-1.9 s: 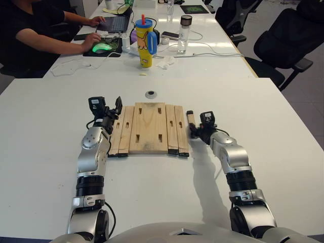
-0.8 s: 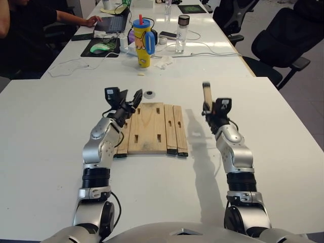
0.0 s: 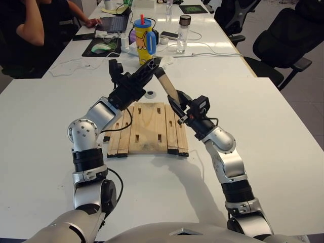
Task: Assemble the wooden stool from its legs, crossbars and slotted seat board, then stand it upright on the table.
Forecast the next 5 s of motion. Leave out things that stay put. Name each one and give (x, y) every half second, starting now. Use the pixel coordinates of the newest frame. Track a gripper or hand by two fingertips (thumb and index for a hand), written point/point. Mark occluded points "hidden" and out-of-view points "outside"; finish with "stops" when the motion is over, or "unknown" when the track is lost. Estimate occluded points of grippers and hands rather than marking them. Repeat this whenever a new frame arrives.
short wooden crossbar: (169, 89) (167, 88) (165, 88) (165, 89) (109, 100) (113, 110) (116, 116) (118, 115) (119, 115) stops
left gripper: (153, 59)/(161, 57) (154, 62)/(161, 59) (154, 64)/(160, 61) (154, 65)/(159, 67) (90, 85)/(96, 86) (96, 96)/(101, 96) (101, 102)/(105, 103) (107, 101)/(111, 102) (113, 100)/(117, 101) (112, 100)/(120, 100) (105, 76)/(120, 76)
right gripper: (168, 96)/(177, 90) (165, 95)/(174, 89) (163, 95)/(172, 89) (162, 95)/(171, 89) (176, 105)/(189, 98) (179, 103)/(192, 99) (176, 105)/(189, 100) (174, 109)/(187, 104) (172, 113)/(185, 107) (170, 114)/(183, 108) (169, 114)/(182, 107)
hand on the left: outside outside (74, 39)/(76, 43) (74, 39)/(77, 43) (73, 39)/(76, 42) (73, 39)/(76, 41) (72, 38)/(75, 40) (70, 34)/(73, 37) (68, 29)/(71, 33) (68, 25)/(68, 25) (69, 22)/(66, 19)

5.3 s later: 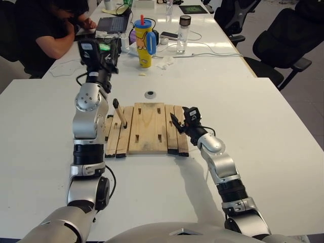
short wooden crossbar: (107, 128) (107, 128) (107, 128) (108, 128) (108, 128) (106, 85) (104, 31) (168, 61) (174, 77) (178, 86) (193, 104)
left gripper: (98, 41)/(117, 38) (86, 57)/(104, 55) (83, 85)/(98, 85) (96, 124)/(108, 128) (101, 129)/(110, 132) (98, 90)/(109, 95) (94, 41)/(107, 48) (157, 63)/(165, 74) (165, 78)/(171, 87) (162, 81)/(170, 90) (147, 73)/(161, 83)
right gripper: (170, 113)/(182, 107) (169, 112)/(181, 106) (172, 112)/(184, 106) (175, 112)/(187, 106) (176, 113)/(188, 107) (175, 99)/(187, 96) (174, 82)/(185, 82) (184, 53)/(188, 57) (186, 53)/(187, 59) (188, 64)/(192, 68) (202, 88)/(206, 89)
hand on the left: (70, 23)/(66, 20) (67, 28)/(63, 26) (66, 31)/(63, 29) stops

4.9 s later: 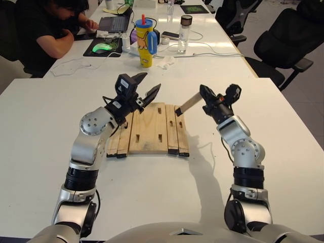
short wooden crossbar: (120, 114) (120, 114) (120, 114) (120, 114) hidden hidden hidden hidden (120, 114) (118, 114) (118, 103)
short wooden crossbar: (192, 102) (196, 115) (195, 115) (193, 114) (193, 114) (193, 114) (194, 113) (193, 114) stops
slotted wooden leg: (125, 131) (125, 131) (125, 131) (125, 131) (125, 131) (125, 131) (125, 131) (125, 131) (125, 131) (122, 131) (122, 121)
slotted wooden leg: (181, 131) (181, 131) (181, 131) (184, 131) (190, 130) stops
left gripper: (147, 73)/(161, 84) (147, 73)/(161, 83) (147, 73)/(161, 82) (146, 72)/(160, 81) (146, 72)/(161, 79) (148, 72)/(162, 80) (143, 75)/(158, 82) (124, 88)/(140, 93) (106, 101)/(122, 104) (111, 101)/(120, 104) (115, 90)/(120, 93)
right gripper: (200, 85)/(205, 86) (206, 100)/(211, 101) (204, 101)/(208, 102) (199, 99)/(204, 100) (195, 100)/(200, 99) (192, 93)/(201, 90) (197, 50)/(209, 49) (197, 58)/(209, 56) (197, 65)/(208, 64) (194, 70)/(205, 69) (194, 76)/(204, 75)

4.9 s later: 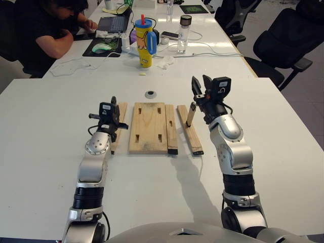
short wooden crossbar: (115, 111) (129, 71) (143, 68) (153, 77) (159, 82) (164, 91) (170, 97) (151, 110) (146, 117) (145, 120) (143, 117)
slotted wooden leg: (117, 128) (144, 94) (177, 96) (183, 106) (187, 110) (191, 115) (196, 116) (178, 115) (175, 116) (172, 117) (169, 115)
left gripper: (112, 97)/(116, 101) (125, 63)/(132, 62) (137, 57)/(144, 54) (147, 65)/(155, 63) (142, 70)/(150, 68) (122, 77)/(129, 75) (112, 102)/(121, 100) (145, 144)/(151, 154) (147, 143)/(152, 154) (148, 143)/(153, 153) (146, 140)/(152, 150)
right gripper: (193, 76)/(204, 75) (198, 75)/(206, 75) (200, 90)/(212, 89) (201, 89)/(217, 83) (199, 87)/(209, 87) (203, 93)/(210, 95) (207, 95)/(210, 99) (181, 100)/(179, 112) (174, 102)/(174, 116) (171, 104)/(170, 118) (181, 126)/(183, 122)
hand on the left: (65, 31)/(62, 29) (65, 31)/(62, 29) (65, 31)/(62, 29) (65, 31)/(62, 29) (66, 30)/(62, 27) (67, 26)/(64, 23) (68, 24)/(65, 21) (68, 24)/(64, 22) (69, 21)/(64, 22) stops

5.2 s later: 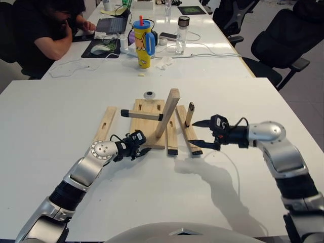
short wooden crossbar: (142, 115) (141, 116) (144, 114) (147, 113) (149, 114) (142, 119) (140, 123) (141, 122) (142, 121) stops
slotted wooden leg: (168, 113) (167, 114) (169, 112) (172, 110) (173, 108) (168, 112) (166, 116) (167, 116) stops
slotted wooden leg: (172, 130) (171, 130) (173, 130) (175, 129) (176, 126) (176, 124) (174, 127) (171, 129) (177, 107) (192, 61) (185, 60)
left gripper: (145, 138)/(151, 148) (145, 139)/(151, 149) (149, 137)/(154, 146) (152, 136)/(157, 145) (154, 137)/(159, 146) (146, 141)/(152, 151) (143, 146)/(149, 156) (144, 145)/(149, 155) (146, 138)/(151, 151) (149, 123)/(154, 141) (138, 91)/(149, 109)
right gripper: (188, 141)/(192, 124) (171, 135)/(185, 131) (168, 139)/(181, 134) (170, 142)/(180, 136) (174, 132)/(183, 128) (175, 126)/(185, 123) (171, 138)/(182, 133) (167, 140)/(179, 135) (172, 118)/(184, 115) (182, 74)/(201, 72) (185, 86)/(202, 78)

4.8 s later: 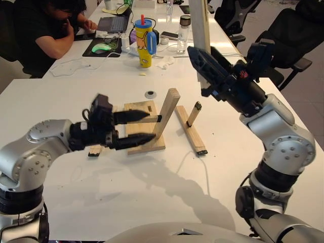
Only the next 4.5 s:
short wooden crossbar: (140, 119) (140, 119) (140, 119) (140, 119) (140, 119) (140, 119) (143, 117) (145, 114) stops
slotted wooden leg: (166, 113) (166, 113) (166, 113) (166, 113) (166, 113) (166, 113) (168, 109) (170, 106) stops
slotted wooden leg: (201, 33) (162, 100) (158, 115) (160, 118) (131, 144) (102, 126) (106, 120) (111, 115) (115, 113) (120, 114)
left gripper: (150, 114)/(156, 135) (120, 58)/(138, 69) (155, 76)/(154, 93) (156, 92)/(156, 101) (123, 124)/(126, 131) (95, 109)/(97, 116) (100, 105)/(103, 112) (105, 101)/(109, 109) (113, 99)/(116, 109) (119, 101)/(121, 113)
right gripper: (188, 47)/(211, 47) (180, 144)/(190, 124) (175, 151)/(186, 130) (177, 152)/(187, 132) (170, 156)/(173, 140) (145, 159)/(154, 147) (145, 152)/(153, 143) (145, 145)/(153, 138) (143, 143)/(151, 136) (143, 144)/(150, 136)
hand on the left: (68, 20)/(63, 23) (66, 20)/(61, 24) (65, 20)/(61, 23) (65, 21)/(61, 23) (66, 22)/(62, 23) (67, 23)/(63, 24) (66, 26)/(63, 26) (66, 29)/(62, 28) (66, 31)/(63, 29) (68, 31)/(64, 30)

